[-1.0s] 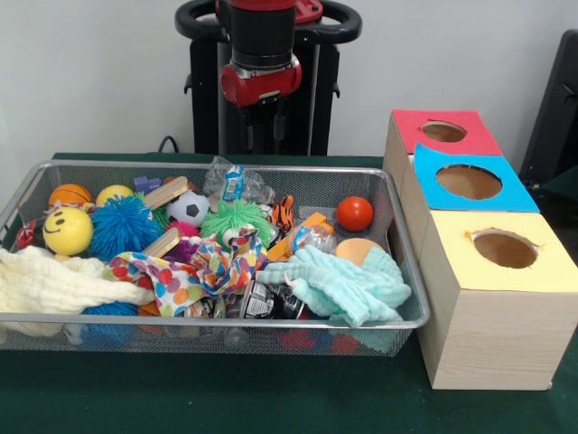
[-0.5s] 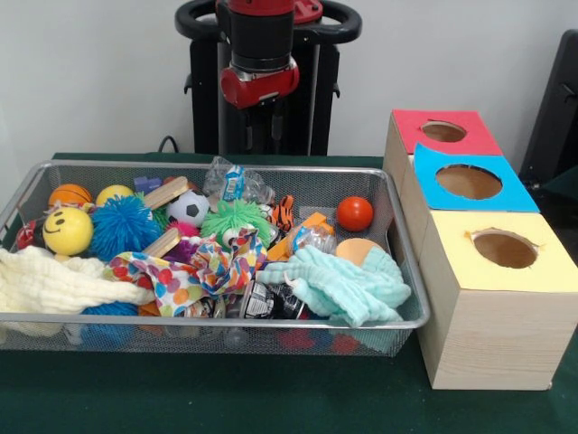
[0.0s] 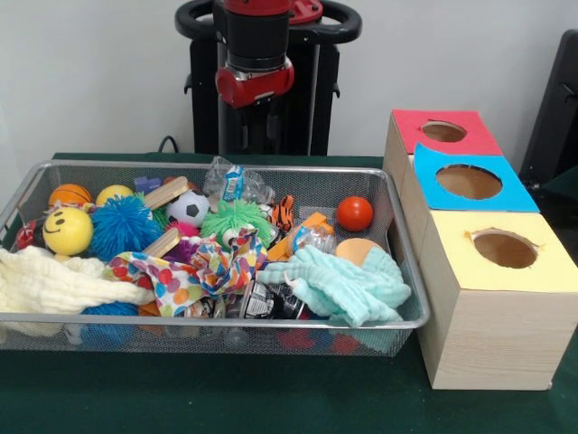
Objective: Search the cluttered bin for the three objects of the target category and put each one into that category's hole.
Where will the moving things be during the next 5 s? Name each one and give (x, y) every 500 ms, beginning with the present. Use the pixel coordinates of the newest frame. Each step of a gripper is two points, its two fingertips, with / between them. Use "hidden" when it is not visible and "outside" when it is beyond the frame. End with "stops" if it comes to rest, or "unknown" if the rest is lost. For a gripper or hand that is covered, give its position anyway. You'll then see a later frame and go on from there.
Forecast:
gripper: (267, 136)/(246, 144) (253, 131)/(232, 139) (267, 130)/(246, 139) (305, 132)/(287, 142) (313, 134)/(294, 144) (309, 146)/(290, 156) (311, 154)/(291, 164) (309, 159)/(288, 170) (305, 162)/(283, 172) (301, 160)/(278, 170) (287, 150)/(261, 159)

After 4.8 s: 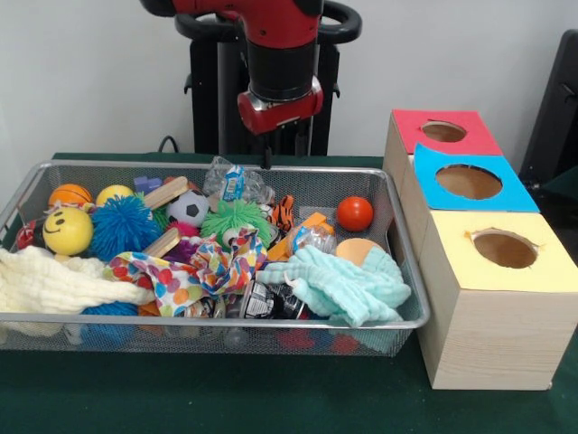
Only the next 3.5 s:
gripper: (296, 156)/(271, 166) (285, 147)/(259, 155) (288, 147)/(264, 156) (286, 144)/(263, 153) (284, 145)/(261, 154) (287, 146)/(264, 156) (286, 147)/(263, 156) (278, 151)/(255, 160)

